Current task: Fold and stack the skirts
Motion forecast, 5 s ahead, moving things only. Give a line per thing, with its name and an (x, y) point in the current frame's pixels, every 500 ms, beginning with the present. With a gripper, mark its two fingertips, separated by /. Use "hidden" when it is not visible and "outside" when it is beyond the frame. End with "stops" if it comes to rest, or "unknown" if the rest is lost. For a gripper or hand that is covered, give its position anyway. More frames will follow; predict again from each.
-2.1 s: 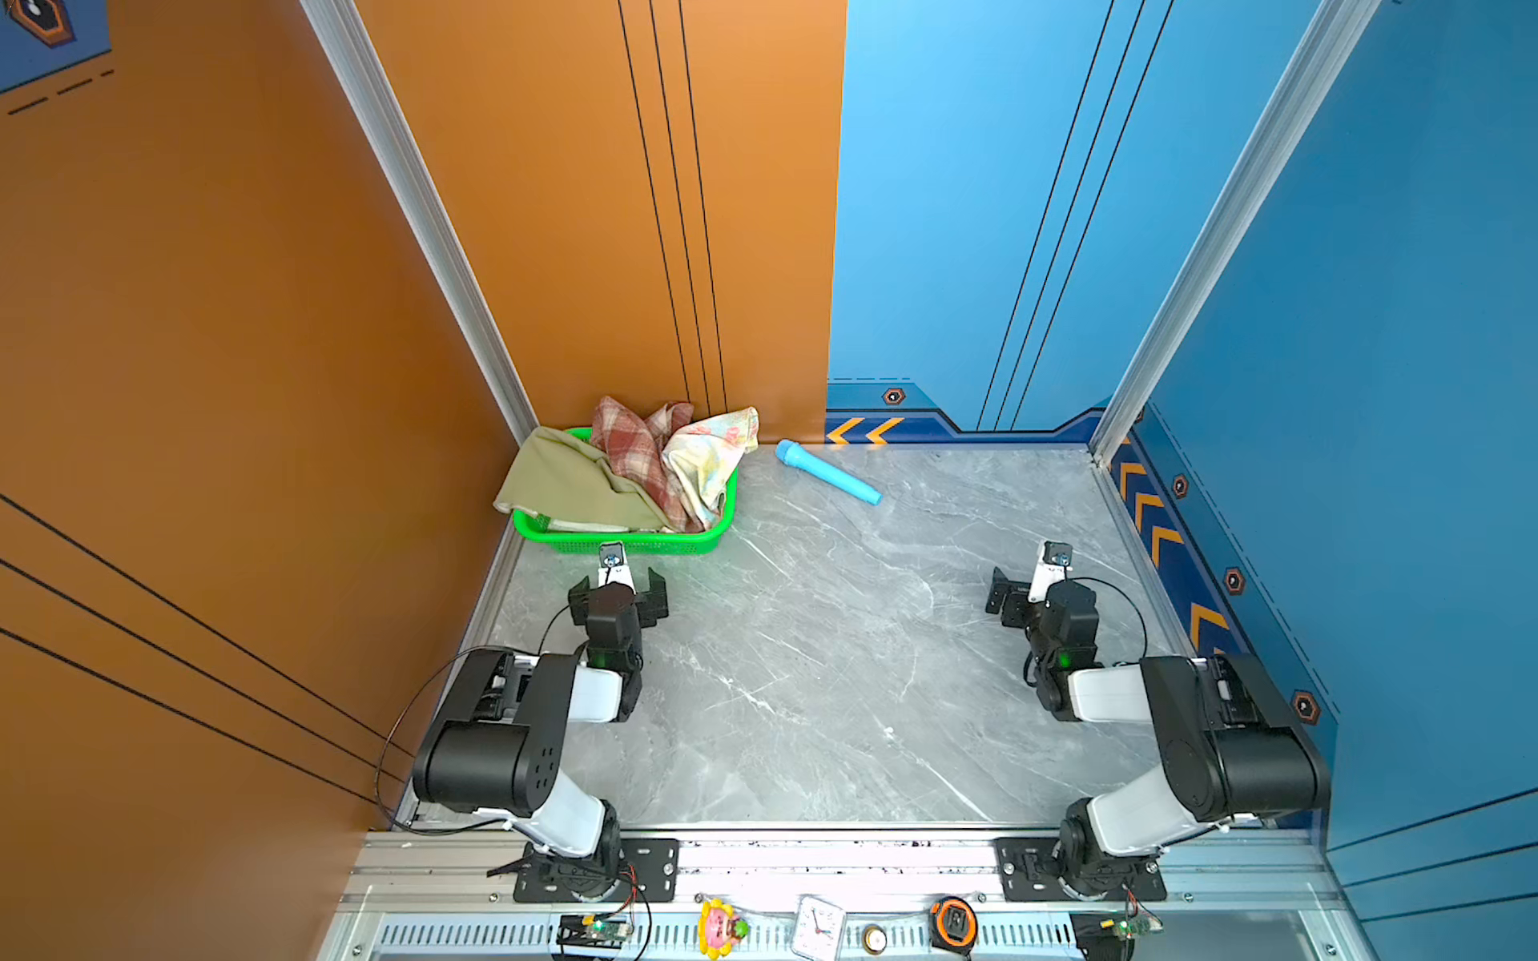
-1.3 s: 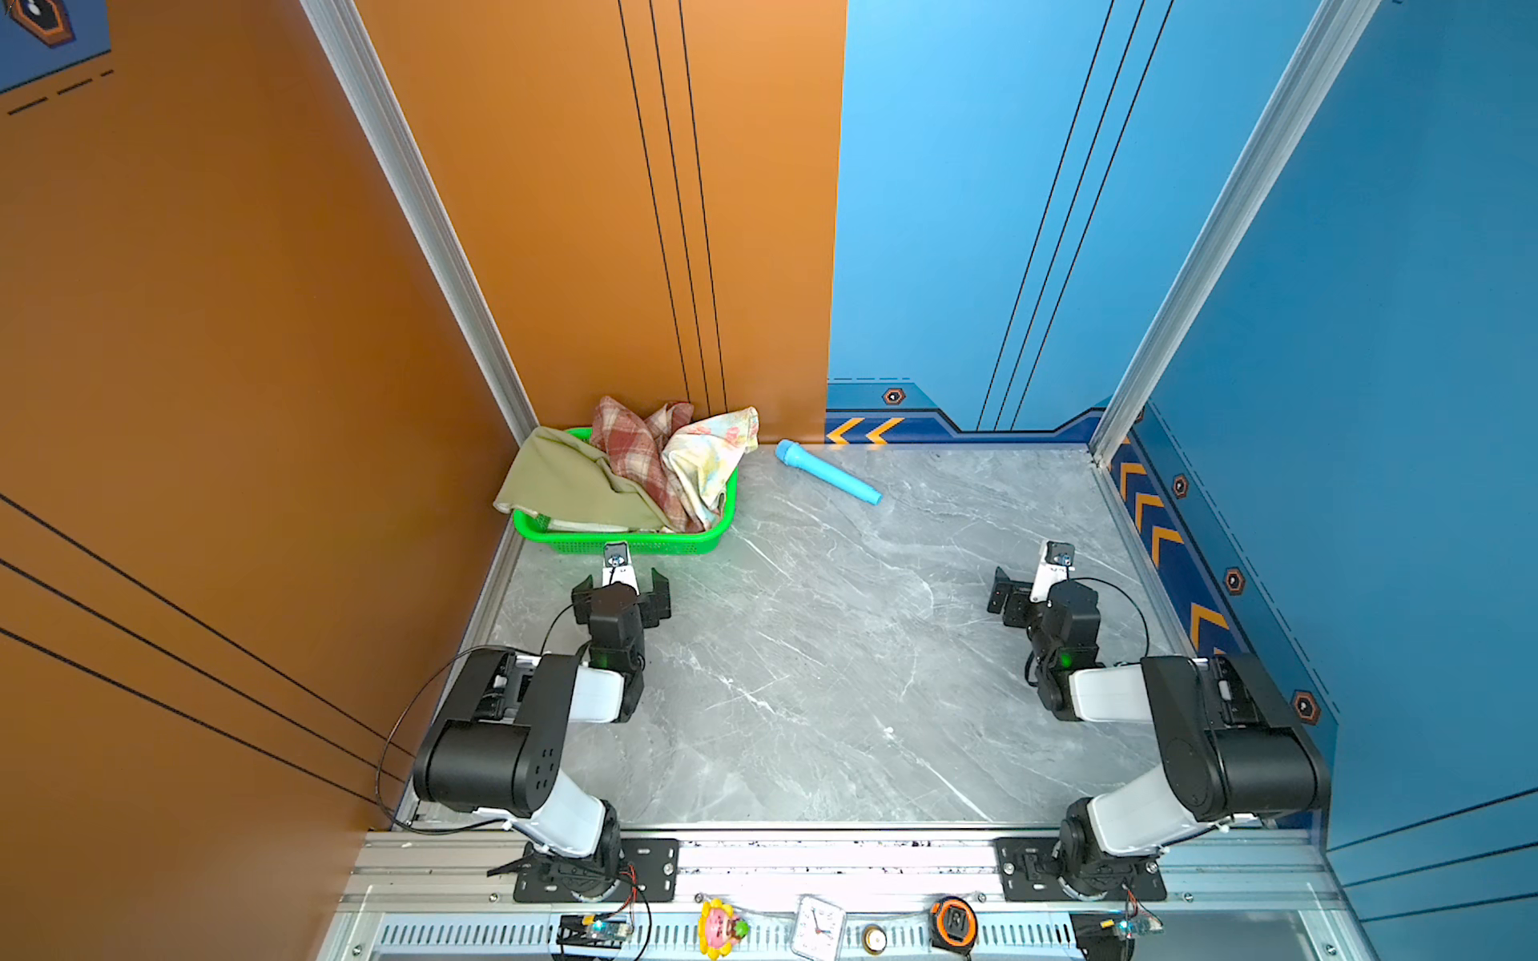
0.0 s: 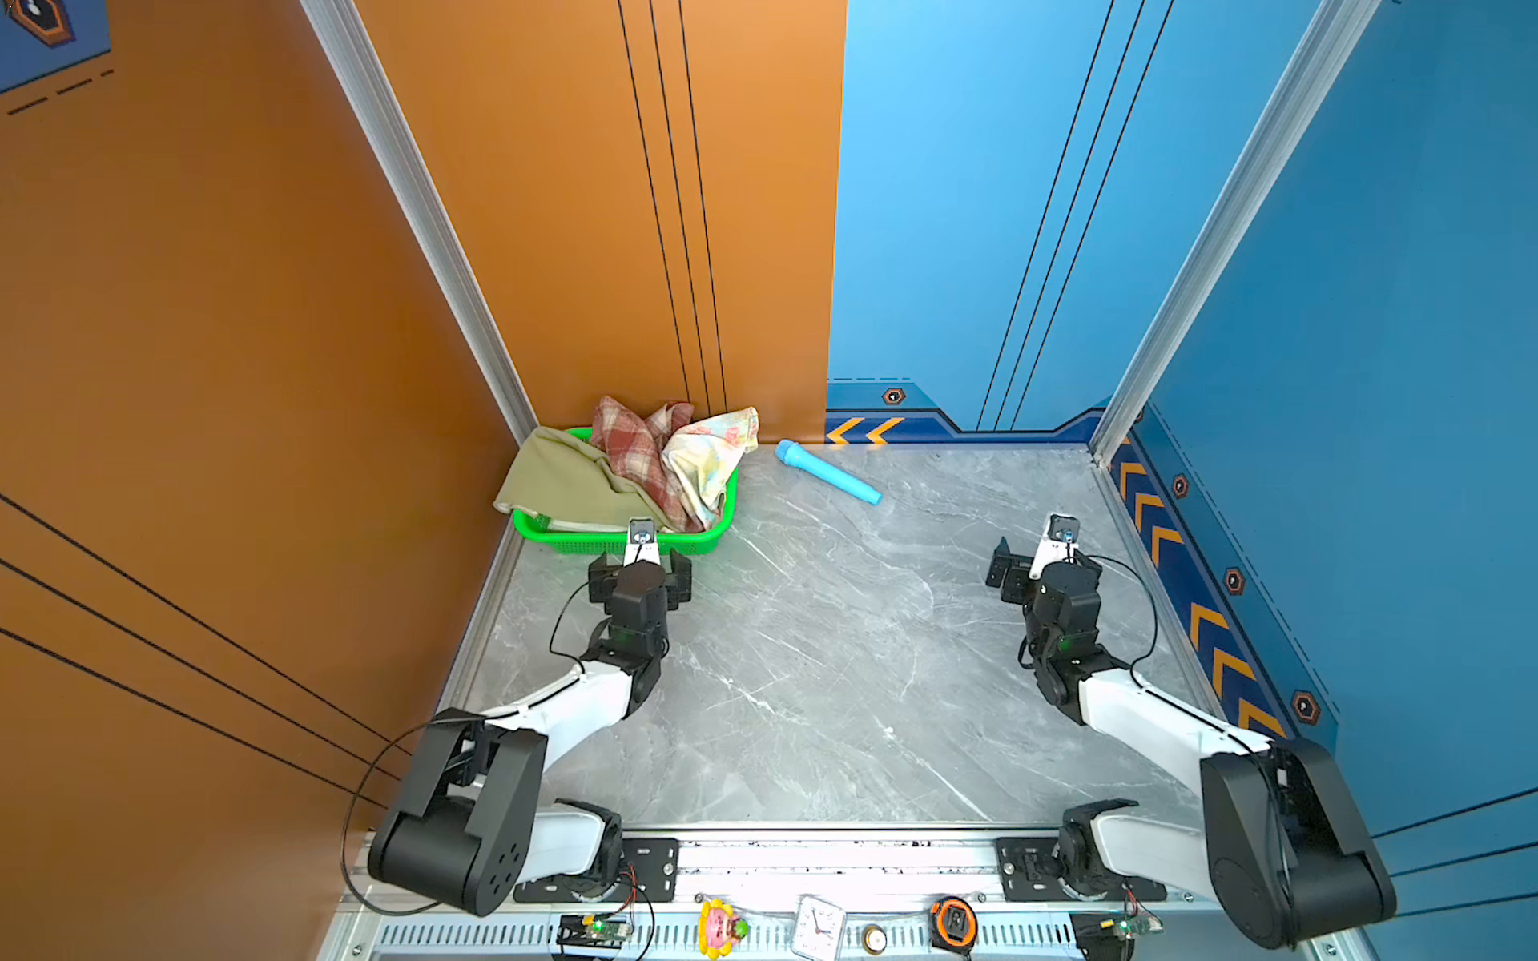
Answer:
pastel floral skirt: (707, 459) (707, 459) (707, 459) (711, 459) (711, 452) (711, 440) (708, 413) (767, 392) (912, 497) (983, 611) (973, 617)
robot's left gripper: (610, 554)/(672, 552) (639, 425)/(693, 420) (671, 475)/(712, 477) (695, 454)/(696, 454) (690, 415)/(691, 415) (684, 357)/(685, 356) (662, 324)/(663, 323) (750, 274)/(751, 273) (966, 377)/(967, 377) (924, 495)/(972, 502) (848, 529)/(901, 537)
robot's right gripper: (1004, 541)/(1069, 550) (938, 514)/(1002, 515) (909, 532)/(971, 524) (905, 536)/(967, 525) (905, 526)/(967, 516) (955, 495)/(1019, 504) (972, 485)/(1034, 503) (1047, 483)/(1102, 518) (1163, 504)/(1211, 560) (1112, 534)/(1161, 584) (1002, 570)/(1052, 596)

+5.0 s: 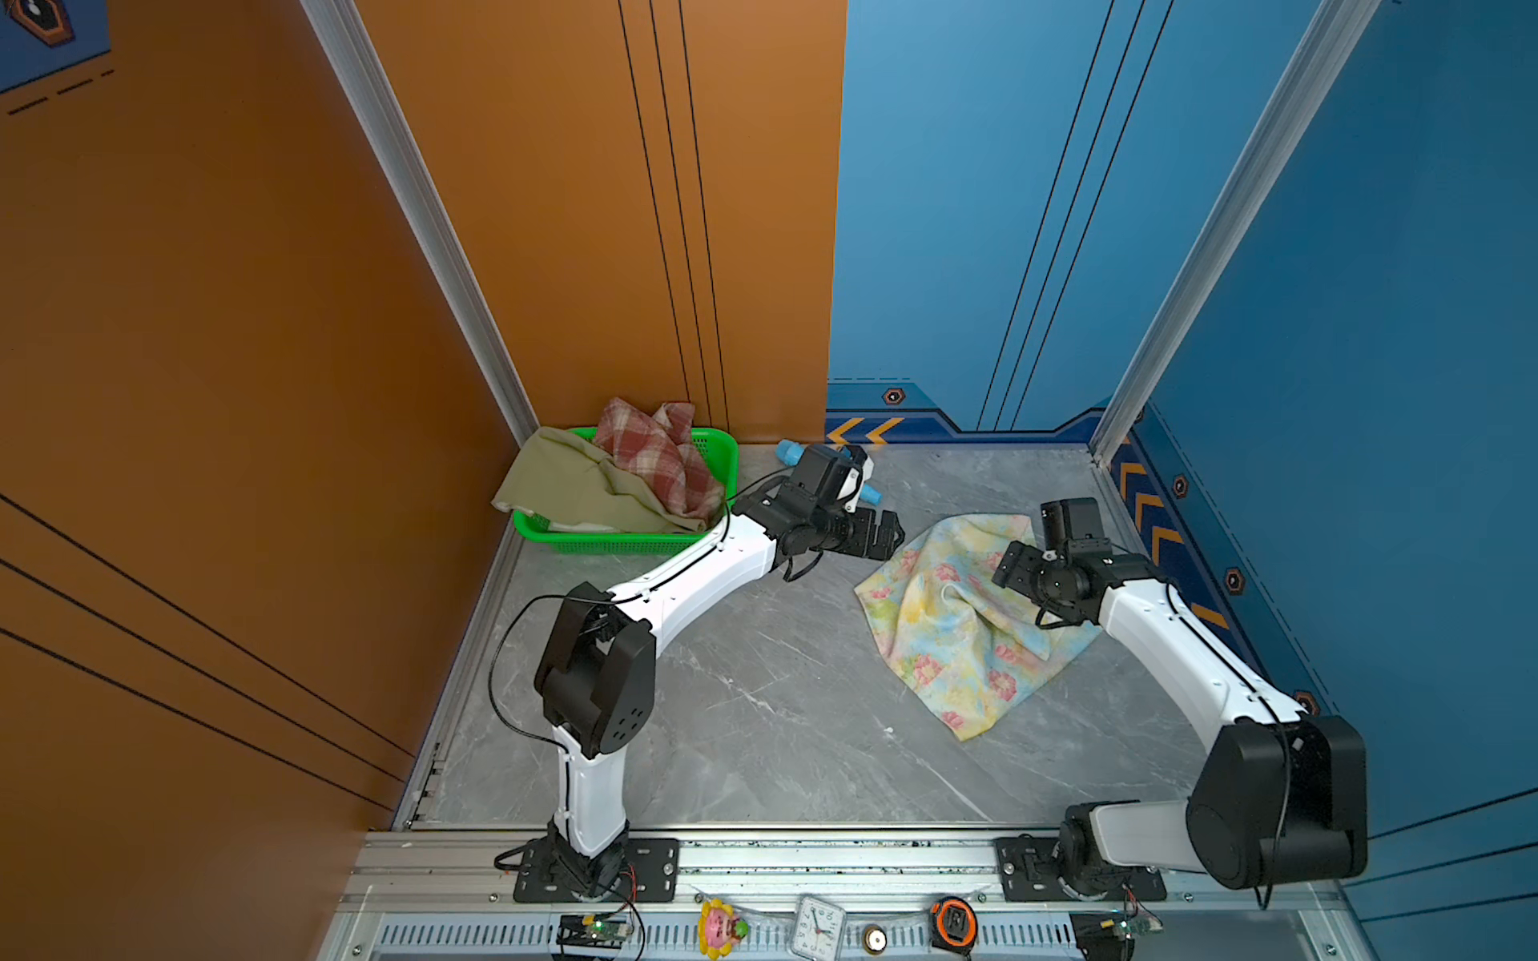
pastel floral skirt: (973, 617) (977, 617) (978, 617) (979, 617) (982, 616) (983, 613) (980, 601) (962, 559) (944, 531) (928, 507) (916, 539)
robot's left gripper: (848, 529)/(901, 537) (826, 561)/(879, 567) (830, 585)/(877, 580) (851, 601)/(884, 592) (874, 601)/(875, 600) (871, 591)/(872, 591) (873, 579)/(874, 579) (842, 501)/(843, 501) (811, 485)/(812, 485) (790, 441)/(791, 441) (764, 555)/(783, 558)
robot's right gripper: (1002, 570)/(1052, 596) (1000, 560)/(1041, 580) (1011, 525)/(1012, 525) (1027, 504)/(1028, 505) (1034, 519)/(1058, 533) (1010, 544)/(1031, 556) (1026, 512)/(1027, 512) (1092, 451)/(1093, 451) (1120, 429)/(1122, 429) (1091, 395)/(1092, 395) (1066, 525)/(1076, 528)

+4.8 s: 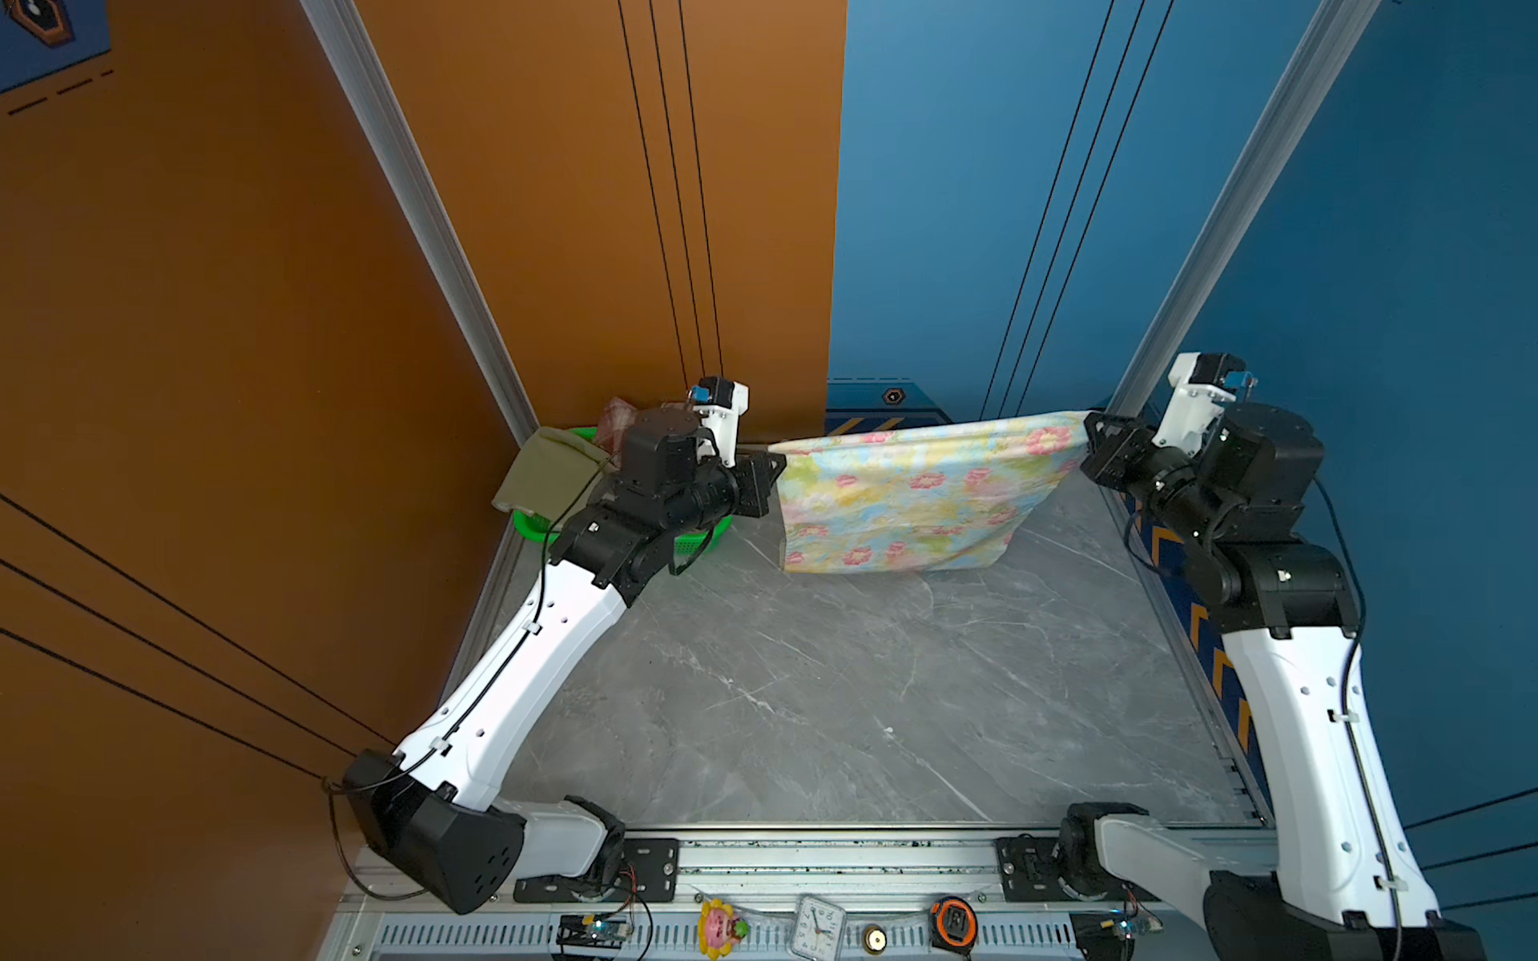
pastel floral skirt: (918, 493) (913, 610) (911, 649) (911, 649) (912, 643) (917, 612) (920, 608) (920, 629) stops
robot's left gripper: (781, 463)/(781, 463) (724, 602)/(771, 609) (762, 571)/(808, 571) (783, 577)/(826, 576) (783, 560)/(815, 556) (804, 539)/(805, 539) (809, 541)/(811, 541) (772, 625)/(815, 626) (786, 623)/(822, 621) (818, 618)/(818, 618) (817, 612)/(818, 612)
robot's right gripper: (1092, 421)/(1092, 421) (1056, 564)/(1109, 583) (992, 530)/(1036, 549) (975, 515)/(1009, 533) (966, 516)/(986, 526) (972, 497)/(972, 498) (1030, 486)/(1031, 487) (1007, 579)/(1048, 599) (990, 566)/(1026, 586) (985, 567)/(1014, 584) (976, 546)/(997, 558)

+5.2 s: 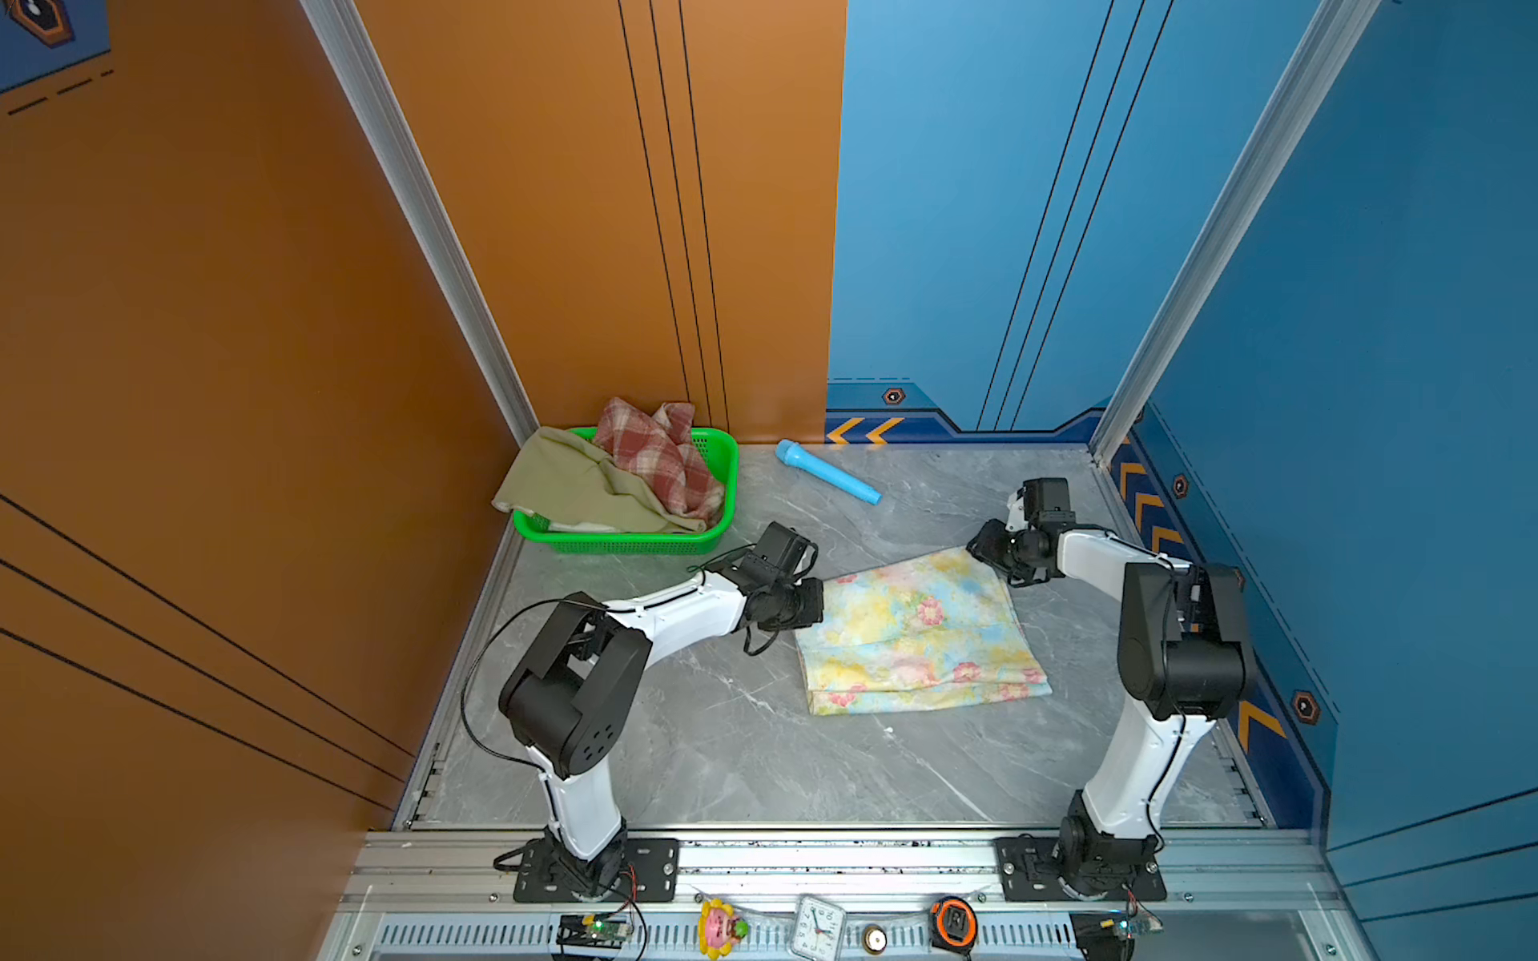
pastel floral skirt: (920, 637) (933, 616) (951, 581) (951, 577) (952, 574) (948, 570) (943, 572) (955, 634) (941, 669) stops
robot's left gripper: (817, 612)/(817, 612) (822, 584)/(823, 584) (798, 582)/(822, 580) (827, 608)/(854, 602) (863, 578)/(864, 578) (849, 511)/(849, 511) (797, 532)/(798, 532) (801, 525)/(802, 525) (802, 581)/(843, 585) (797, 592)/(836, 594) (809, 565)/(845, 561)
robot's right gripper: (969, 546)/(988, 557) (993, 519)/(993, 519) (1013, 489)/(1014, 489) (1007, 498)/(1008, 498) (1007, 498)/(1008, 498) (1043, 464)/(1044, 464) (1111, 450)/(1112, 451) (1117, 457)/(1118, 458) (1020, 507)/(1048, 526) (1015, 529)/(1055, 553) (1013, 563)/(1048, 585)

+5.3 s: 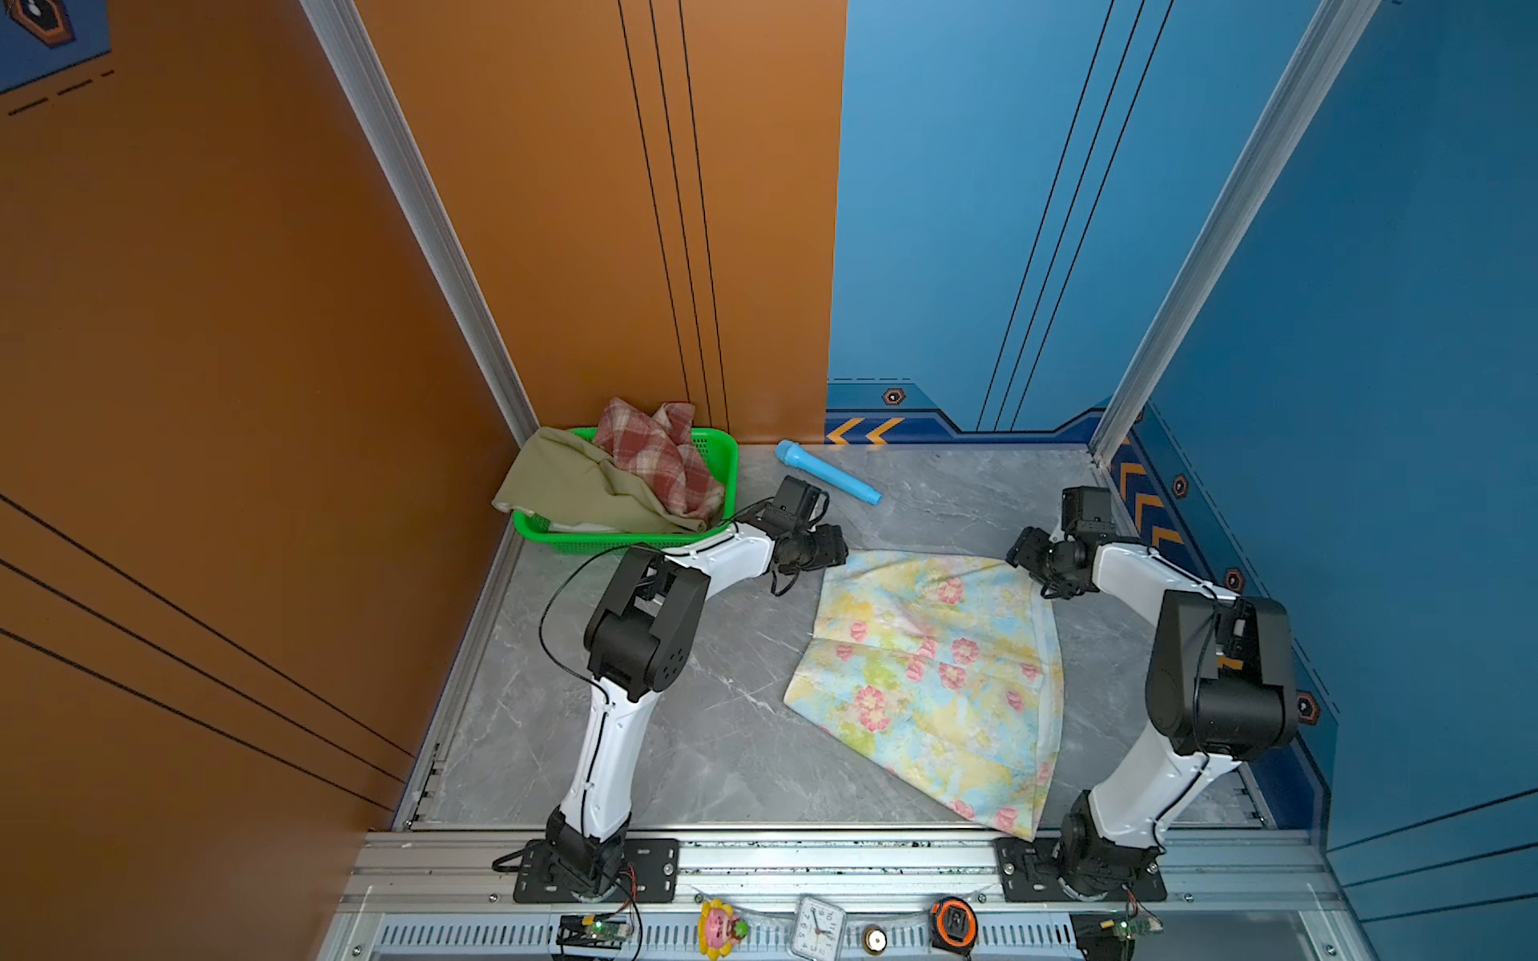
pastel floral skirt: (942, 673) (943, 672) (945, 667) (937, 649) (896, 553) (916, 577) (899, 622) (889, 649) stops
robot's left gripper: (815, 558)/(847, 551) (837, 550)/(856, 544) (862, 534)/(863, 533) (846, 511)/(846, 511) (788, 480)/(789, 480) (755, 515)/(756, 515) (780, 527)/(786, 526) (761, 535)/(813, 532) (767, 569)/(816, 566) (775, 555)/(821, 550) (779, 544)/(817, 539)
robot's right gripper: (1010, 553)/(1043, 574) (1024, 550)/(1051, 570) (1018, 558)/(1019, 559) (1017, 519)/(1017, 520) (1061, 461)/(1062, 461) (1095, 448)/(1097, 448) (1000, 505)/(1001, 505) (995, 511)/(1040, 538) (977, 545)/(1011, 566) (967, 517)/(995, 535) (956, 518)/(965, 525)

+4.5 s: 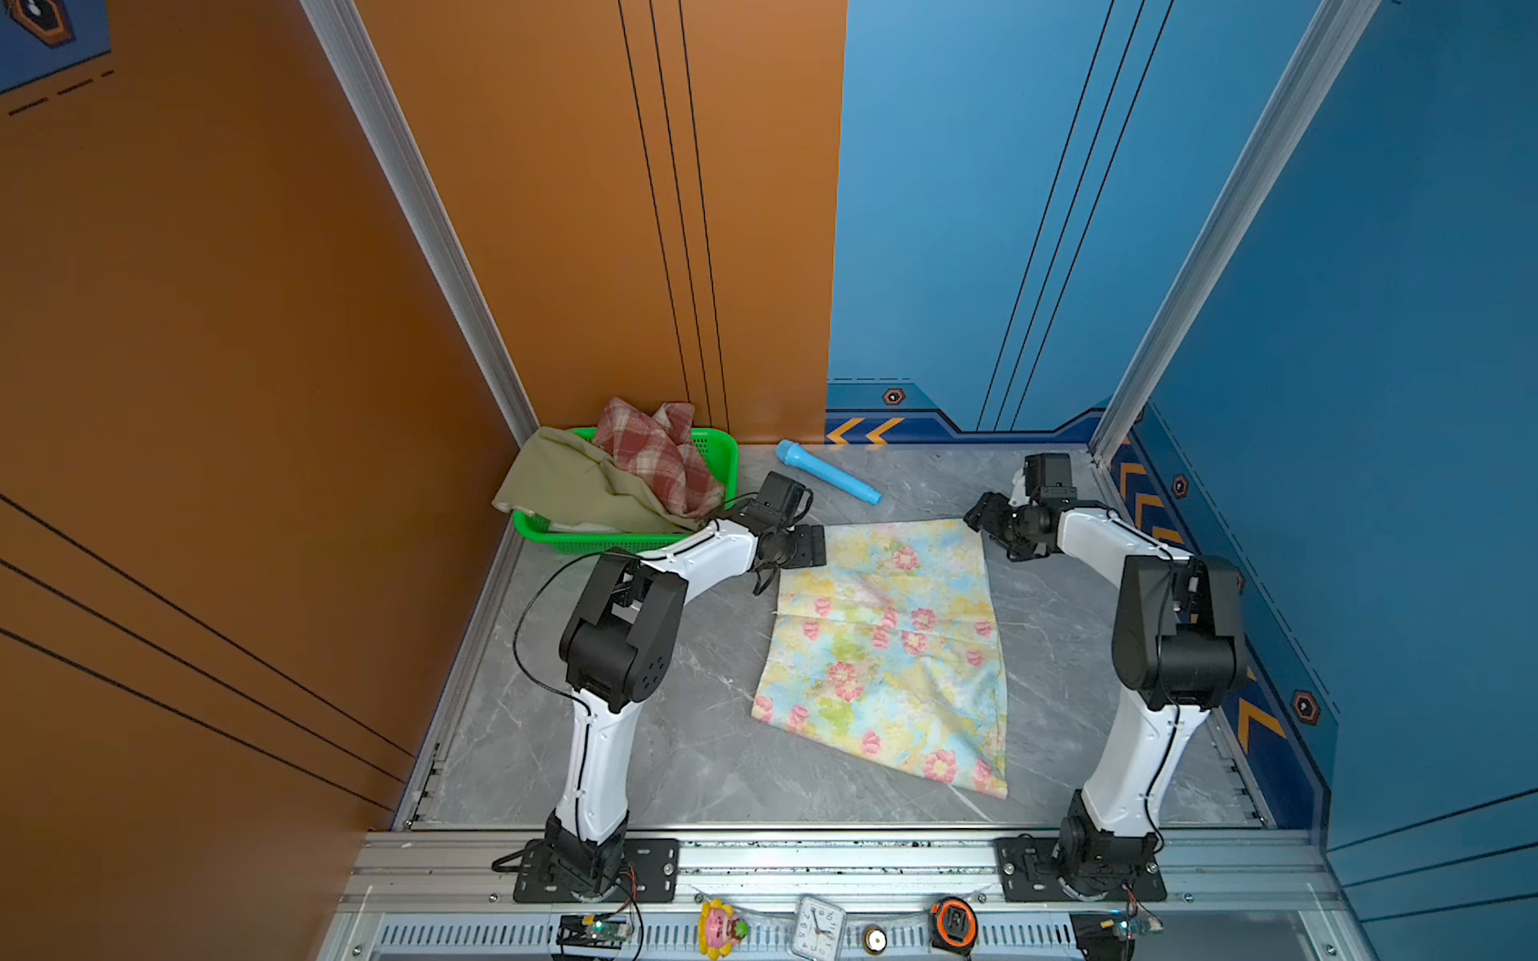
pastel floral skirt: (889, 649) (891, 644) (893, 634) (894, 586) (903, 545) (910, 558) (903, 582) (890, 595) (880, 605) stops
robot's left gripper: (775, 555)/(821, 550) (779, 544)/(817, 539) (805, 525)/(806, 525) (800, 489)/(801, 489) (789, 465)/(791, 465) (790, 469)/(792, 469) (783, 516)/(798, 514) (762, 520)/(806, 515) (742, 638)/(785, 640) (744, 689)/(785, 695) (772, 677)/(774, 678)
robot's right gripper: (967, 517)/(995, 535) (956, 518)/(965, 525) (952, 499)/(953, 500) (981, 442)/(982, 442) (1043, 402)/(1044, 403) (1075, 402)/(1076, 402) (962, 470)/(963, 470) (959, 474)/(995, 498) (974, 620)/(1013, 637) (968, 718)/(1005, 731) (983, 729)/(987, 730)

